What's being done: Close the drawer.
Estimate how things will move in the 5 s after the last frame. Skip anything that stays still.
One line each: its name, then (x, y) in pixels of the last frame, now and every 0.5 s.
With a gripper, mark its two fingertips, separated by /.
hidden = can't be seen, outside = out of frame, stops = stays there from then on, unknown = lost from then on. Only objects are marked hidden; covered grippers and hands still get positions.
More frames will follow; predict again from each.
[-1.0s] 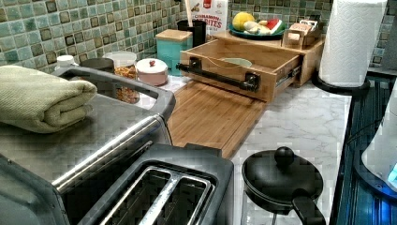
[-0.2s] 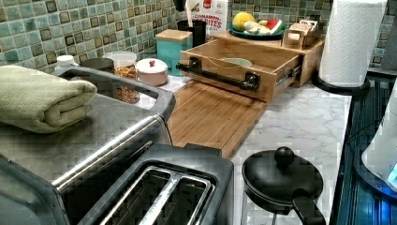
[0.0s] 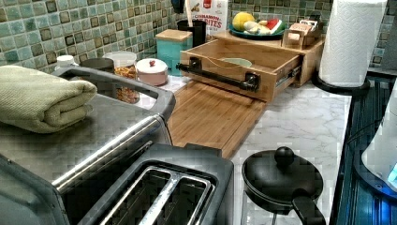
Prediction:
wooden drawer with black handle: (241, 67) (241, 67) (241, 67) (241, 67) (241, 67) (241, 67) (244, 66) (247, 64) (251, 62) (259, 59) (265, 55)
black robot gripper: (177, 14)/(181, 13) (179, 31)/(183, 31) (187, 57)/(190, 55) (185, 76)/(189, 75) (190, 83)/(194, 83) (199, 82)/(202, 81) (207, 78)/(211, 77) (216, 76)/(219, 76) (224, 75)/(228, 75) (235, 68)/(238, 68) (244, 63)/(247, 63)

